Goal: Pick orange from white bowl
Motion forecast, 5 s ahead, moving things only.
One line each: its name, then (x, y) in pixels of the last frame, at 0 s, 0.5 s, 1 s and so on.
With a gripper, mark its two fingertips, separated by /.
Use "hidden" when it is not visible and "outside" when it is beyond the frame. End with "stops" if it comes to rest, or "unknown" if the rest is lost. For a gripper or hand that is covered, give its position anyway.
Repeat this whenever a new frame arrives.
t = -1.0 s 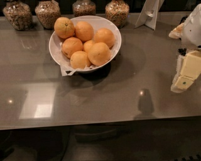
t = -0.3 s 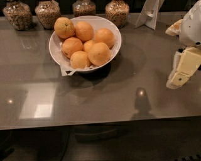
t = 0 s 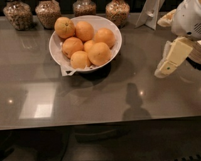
robot gripper: (158, 75)/(159, 23) (146, 62)/(152, 10) (131, 52)/(139, 5) (113, 43)/(122, 3) (99, 40)/(110, 5) (88, 40)/(99, 8) (77, 39)/(87, 11) (67, 39)/(78, 14) (62, 38)/(72, 16) (61, 37)/(70, 16) (61, 38)/(70, 17)

